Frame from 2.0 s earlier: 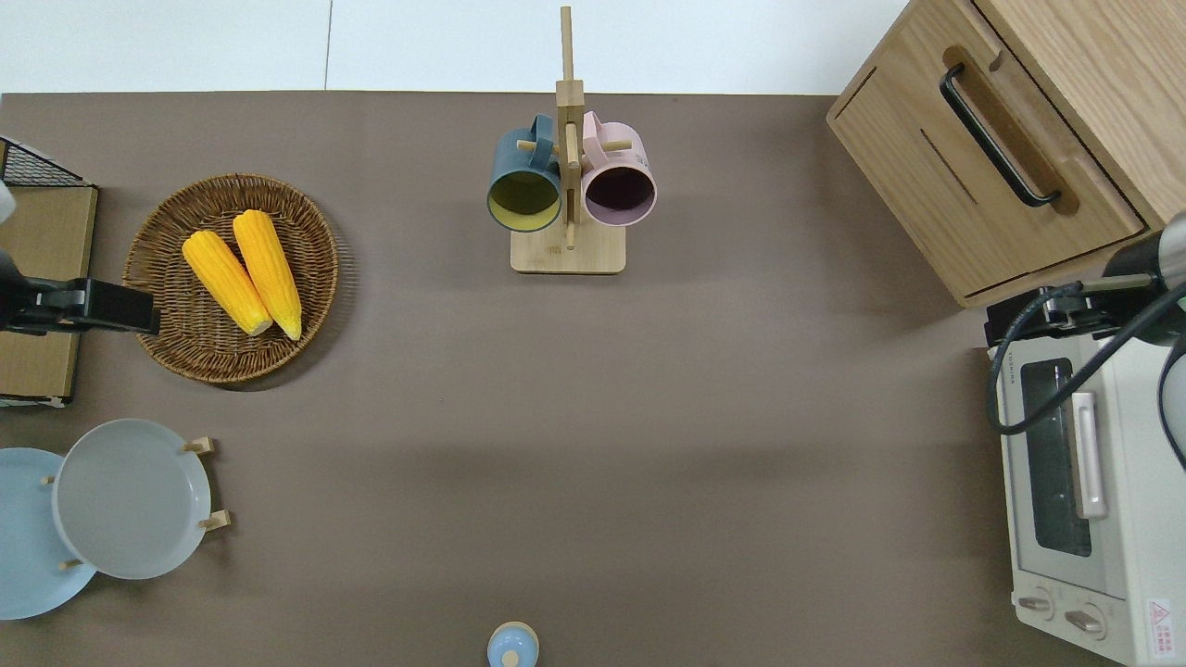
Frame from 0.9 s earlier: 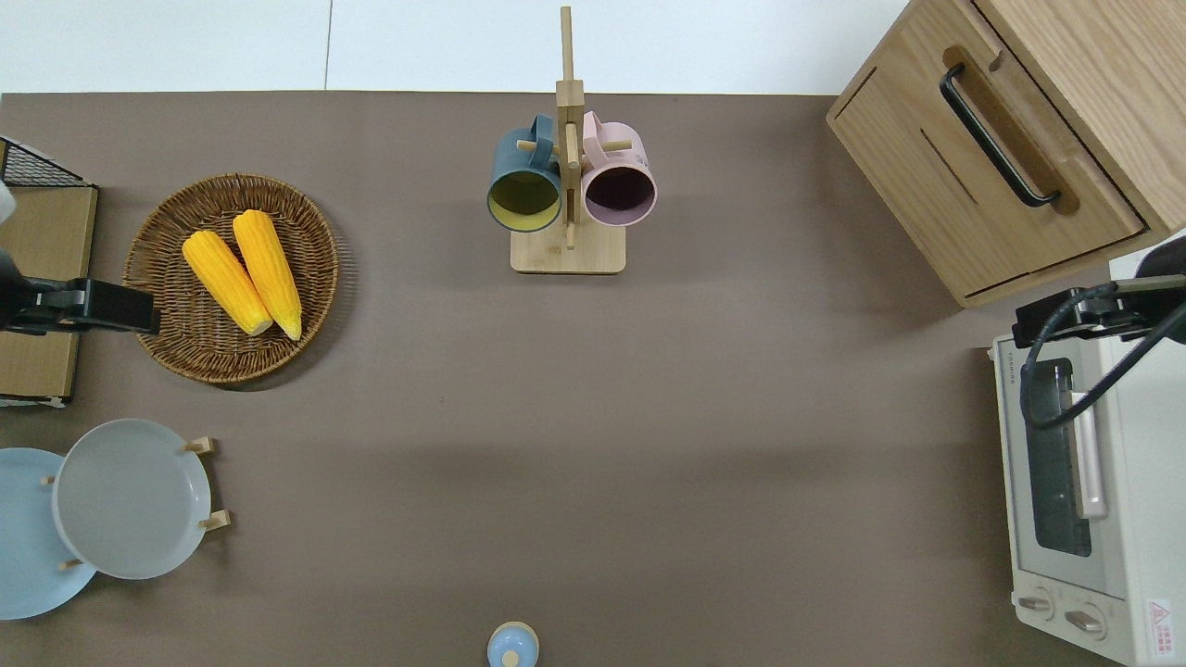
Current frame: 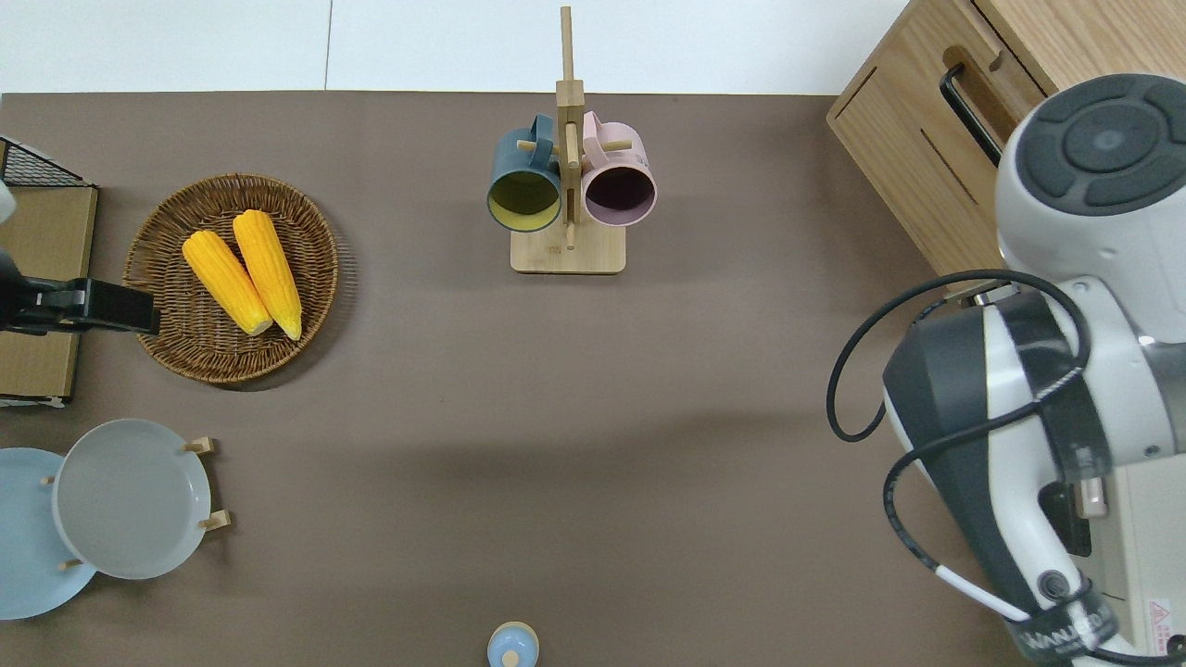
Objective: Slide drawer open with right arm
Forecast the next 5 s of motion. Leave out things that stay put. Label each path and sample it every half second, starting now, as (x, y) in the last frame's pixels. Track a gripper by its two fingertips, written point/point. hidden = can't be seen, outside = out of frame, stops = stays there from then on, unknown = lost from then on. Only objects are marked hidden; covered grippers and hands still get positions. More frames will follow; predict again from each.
wooden drawer with black handle: (1090, 91) (1090, 91) (1090, 91) (1090, 91) (1090, 91) (1090, 91) (1090, 91) (1089, 91) (1088, 93) (1038, 122) (999, 145)
right gripper: (1123, 256)/(1108, 271) (1131, 166)/(1111, 180) (1058, 127)/(1039, 142) (1015, 114)/(998, 127) (1023, 116)/(1005, 129) (1031, 117)/(1013, 130) (1032, 124)/(1014, 137) (1006, 141)/(997, 147) (1003, 143)/(993, 150) (940, 181)/(932, 188) (893, 211)/(884, 219)

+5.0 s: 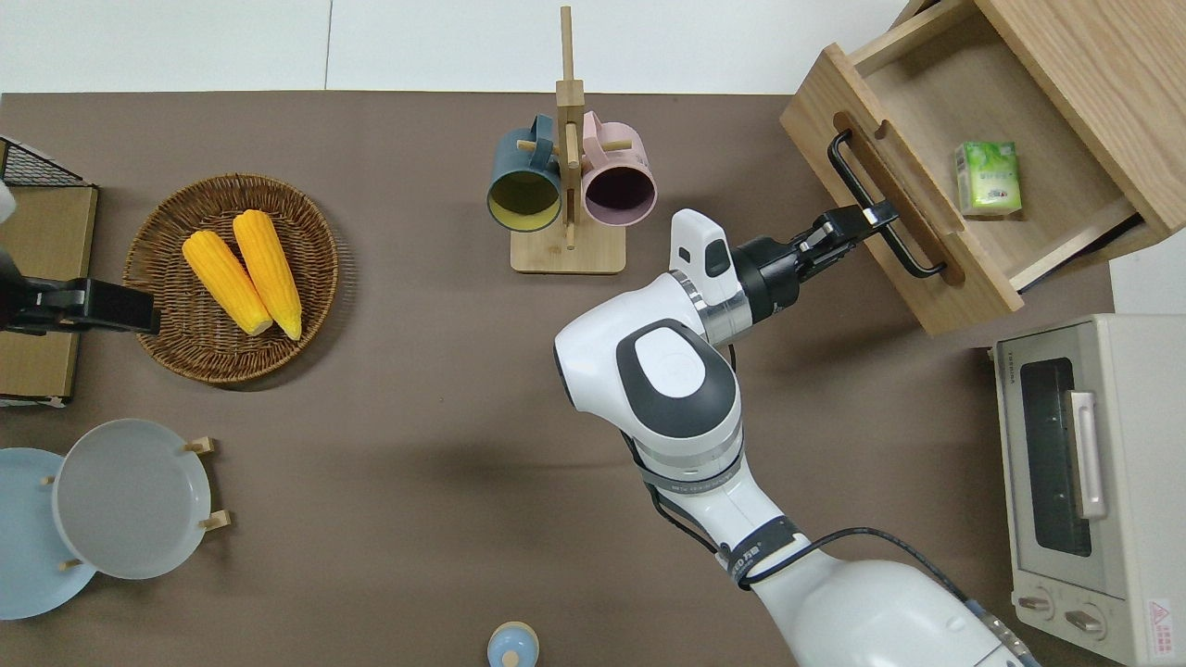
wooden drawer with black handle: (999, 145) (973, 160) (943, 178) (926, 187) (918, 193) stops
small green carton: (988, 178) (960, 194) (928, 213) (911, 224) (903, 230) stops
right gripper: (893, 211)/(884, 219) (861, 229)/(854, 237) (825, 250)/(817, 258) (806, 261)/(800, 268) (796, 268)/(791, 275) (781, 269)/(776, 277) (769, 268)/(763, 278) (769, 272)/(762, 283) (774, 291)/(764, 300) (820, 317)/(807, 329) (1001, 326)/(988, 345)

